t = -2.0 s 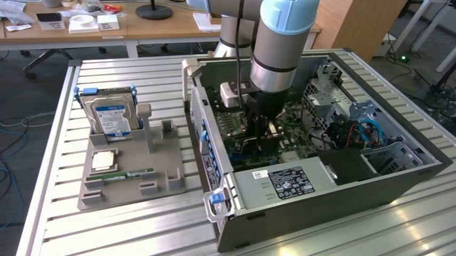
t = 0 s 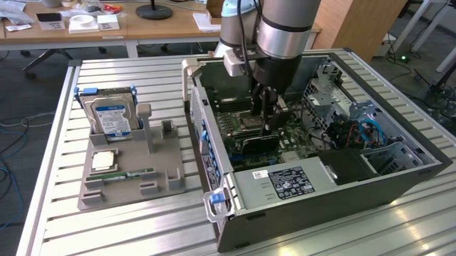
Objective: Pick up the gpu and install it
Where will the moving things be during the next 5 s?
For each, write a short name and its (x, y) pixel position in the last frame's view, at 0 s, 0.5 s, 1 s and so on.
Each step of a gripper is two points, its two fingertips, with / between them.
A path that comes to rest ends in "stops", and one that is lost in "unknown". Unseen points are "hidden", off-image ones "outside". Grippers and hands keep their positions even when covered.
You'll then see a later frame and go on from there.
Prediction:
gripper: (254, 115)/(263, 133) (256, 111)/(264, 129) (256, 110)/(264, 128) (256, 110)/(264, 128) (256, 111)/(264, 128) (257, 114)/(262, 126) (258, 118)/(261, 122) (259, 120)/(260, 120) (259, 120)/(260, 120) (259, 121)/(259, 121) (258, 124)/(258, 124)

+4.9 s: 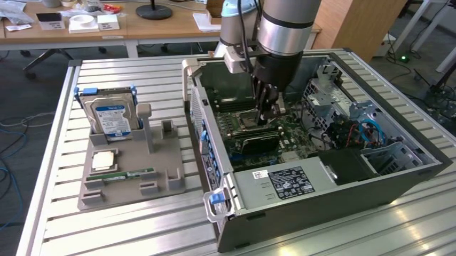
gripper: (258, 123)/(259, 123) (258, 126)/(258, 126) (257, 127)/(257, 127) (257, 127)/(257, 128) (256, 129)/(256, 129) (255, 131)/(256, 131) stops

